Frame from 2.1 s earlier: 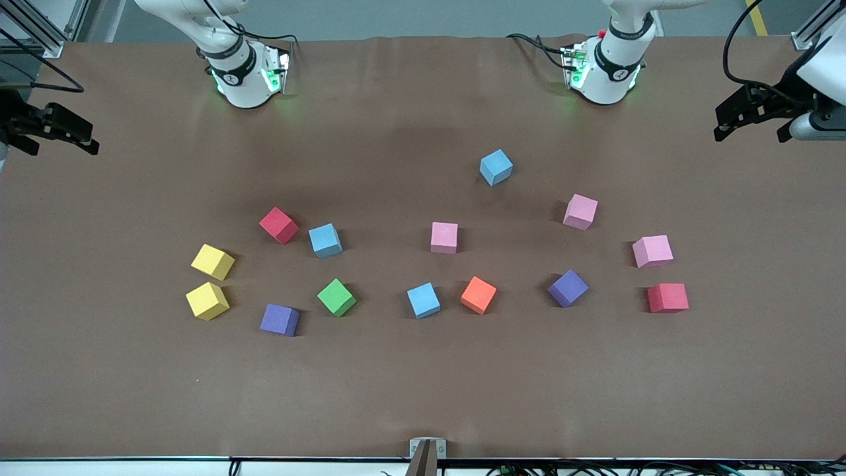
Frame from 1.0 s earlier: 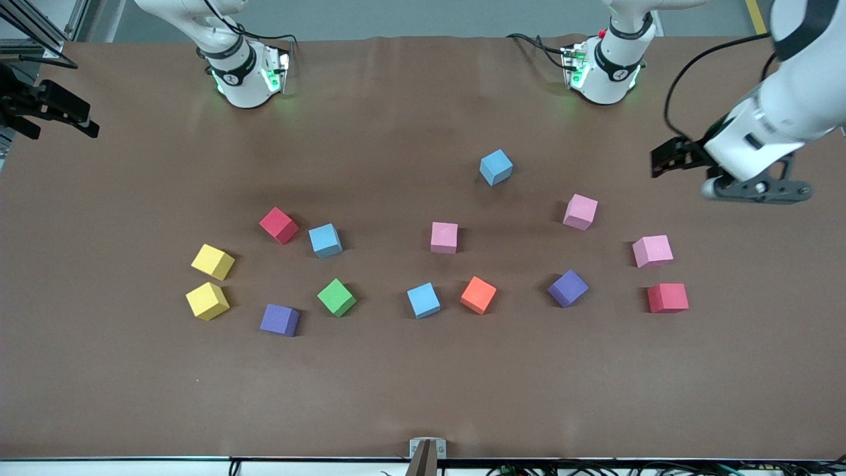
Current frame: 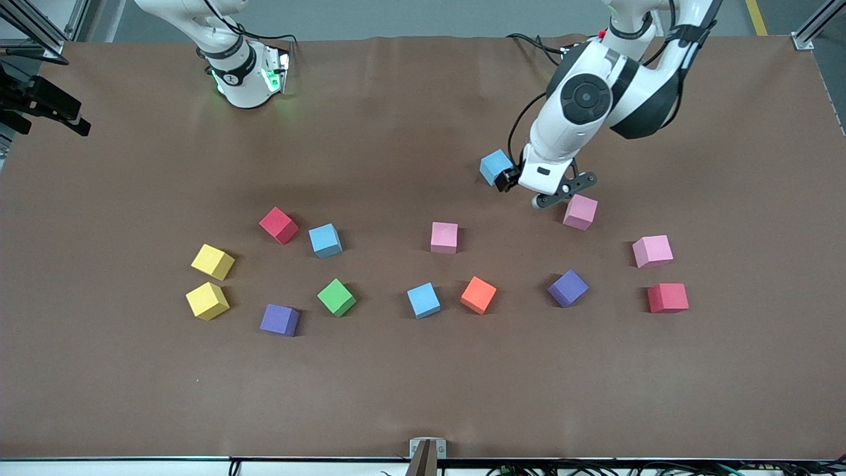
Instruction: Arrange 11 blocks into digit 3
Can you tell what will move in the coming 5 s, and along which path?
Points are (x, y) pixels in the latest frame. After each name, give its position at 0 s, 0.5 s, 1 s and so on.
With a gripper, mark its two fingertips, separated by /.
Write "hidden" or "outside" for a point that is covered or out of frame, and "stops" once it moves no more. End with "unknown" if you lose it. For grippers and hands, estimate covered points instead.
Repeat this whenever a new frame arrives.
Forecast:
light blue cube: (496, 167) (496, 167) (496, 167) (493, 167) (467, 170) (440, 173) (431, 173) (427, 173) (427, 173) (427, 173) hidden
robot's left gripper: (506, 188)/(539, 173) (500, 180)/(529, 163) (483, 177)/(509, 160) (482, 174)/(505, 159) (461, 169)/(479, 162) (428, 170)/(448, 169) (420, 170)/(440, 169) (417, 170)/(438, 169) (408, 176)/(440, 175) (407, 180)/(441, 176) (420, 215)/(457, 214)
robot's right gripper: (33, 130)/(87, 131) (29, 130)/(85, 132) (30, 133)/(86, 135) (34, 151)/(89, 153) (39, 198)/(93, 202) (74, 214)/(123, 221) (174, 226)/(214, 244) (238, 224)/(262, 254) (291, 222)/(305, 253) (314, 220)/(327, 249) (316, 224)/(330, 252)

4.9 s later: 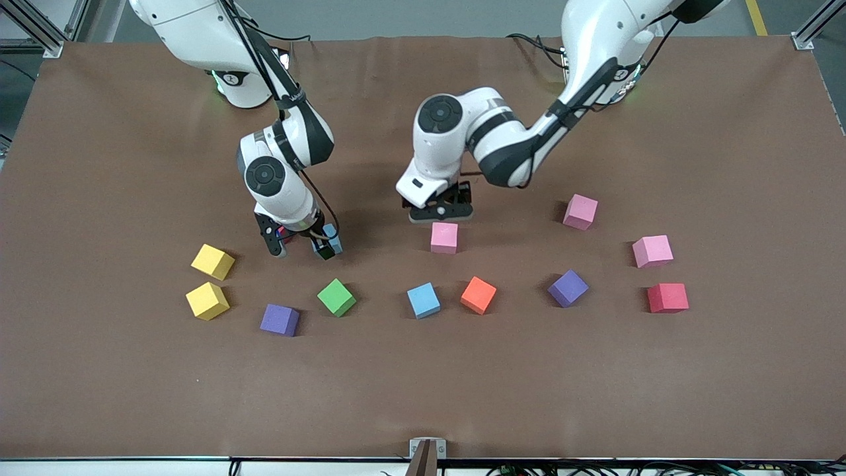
light blue cube: (325, 239) (325, 239) (325, 239) (338, 232) (361, 215) (369, 202) (371, 188) (379, 180) (387, 175) (393, 175) (397, 177)
pink cube: (444, 237) (444, 237) (444, 237) (444, 237) (444, 237) hidden (467, 234) (470, 221) (466, 207) (463, 196) (460, 188)
robot's left gripper: (417, 211)/(454, 208) (427, 231)/(462, 232) (429, 235)/(462, 237) (429, 235)/(460, 236) (431, 237)/(454, 238) (435, 244)/(454, 240) (447, 235)/(464, 224) (468, 223)/(478, 206) (465, 215)/(467, 196) (466, 206)/(465, 188) (460, 195)/(458, 177)
robot's right gripper: (316, 223)/(330, 252) (317, 228)/(330, 255) (320, 234)/(328, 251) (334, 226)/(340, 243) (361, 206)/(365, 223) (368, 192)/(370, 210) (366, 176)/(367, 193) (381, 170)/(381, 187) (387, 164)/(388, 180) (391, 166)/(393, 182) (394, 169)/(396, 185)

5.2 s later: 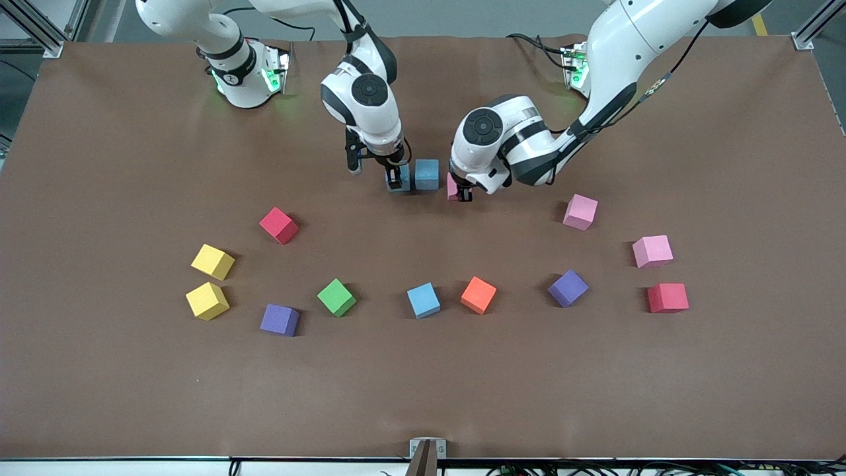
robot's left gripper: (460, 194)/(458, 176) (459, 193)/(457, 175) (453, 186)/(452, 168) (454, 184)/(453, 166) (452, 184)/(451, 167) (450, 184)/(449, 166) (450, 187)/(449, 159) (450, 188)/(448, 156) (453, 189)/(450, 155) (478, 231)/(482, 194) (519, 263)/(536, 225)

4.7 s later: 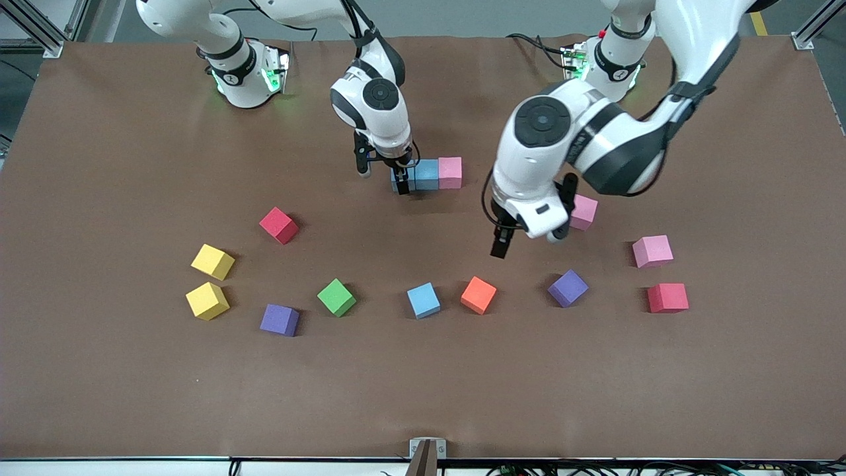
robot's left gripper: (498, 250)/(507, 212) (544, 263)/(571, 229) (627, 265)/(668, 239) (730, 205)/(784, 190) (761, 153)/(822, 147) (748, 150)/(808, 146) (739, 153)/(797, 148) (737, 154)/(795, 148) (737, 155)/(795, 148) (738, 156)/(796, 150) (739, 162)/(796, 156)
robot's right gripper: (401, 162)/(405, 190) (400, 162)/(404, 190) (399, 161)/(403, 189) (398, 159)/(402, 188) (398, 157)/(402, 186) (397, 153)/(401, 183) (394, 159)/(399, 190) (382, 182)/(393, 214) (353, 217)/(372, 247) (344, 243)/(365, 271) (326, 257)/(350, 284)

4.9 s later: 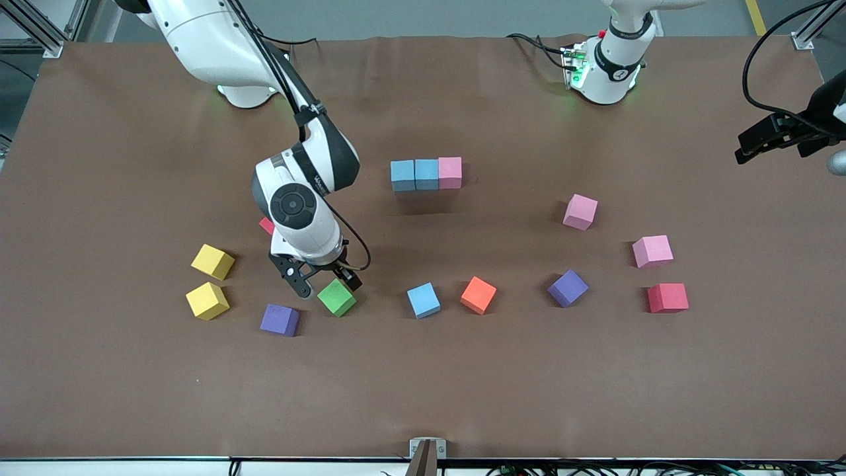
light blue cube: (423, 300) (423, 300) (423, 300) (423, 300) (423, 300) (423, 300) (423, 300) (423, 300) (421, 298) (414, 294) (401, 287)
robot's left gripper: (739, 159)/(796, 153) (738, 177)/(794, 170) (739, 178)/(795, 171) (740, 177)/(797, 171) (712, 206)/(764, 201) (657, 244)/(701, 238) (608, 271)/(645, 254) (588, 280)/(620, 258) (578, 292)/(607, 269) (567, 301)/(593, 277) (561, 299)/(586, 277)
robot's right gripper: (329, 255)/(352, 282) (318, 265)/(342, 291) (324, 273)/(348, 299) (367, 272)/(387, 302) (404, 270)/(420, 301) (411, 280)/(426, 311) (410, 288)/(423, 319) (418, 284)/(430, 315) (419, 287)/(427, 308) (411, 281)/(424, 300) (395, 278)/(416, 287)

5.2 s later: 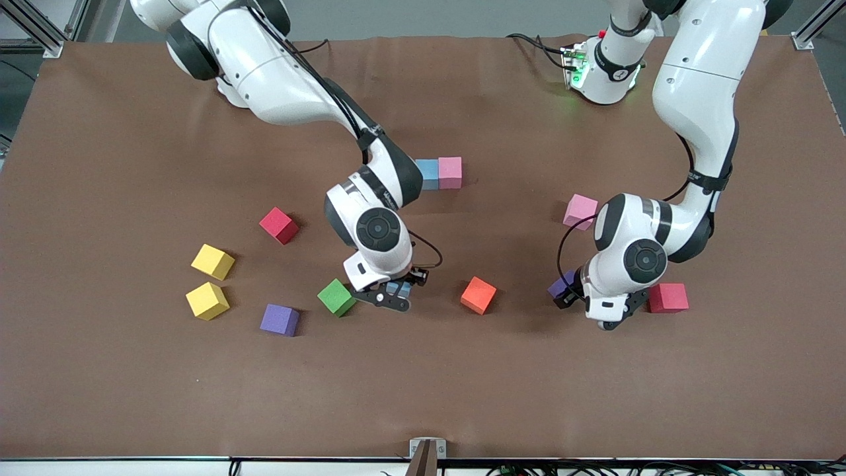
light blue cube: (397, 284) (395, 258) (403, 237) (399, 219) (403, 209) stops
purple cube: (567, 288) (563, 291) (568, 278) (570, 269) stops
robot's left gripper: (561, 299)/(583, 279) (559, 300)/(574, 286) (564, 291)/(580, 275) (567, 279)/(583, 264) stops
robot's right gripper: (389, 275)/(412, 282) (385, 252)/(408, 254) (393, 230)/(415, 231) (388, 216)/(410, 215) (391, 207)/(413, 205) stops

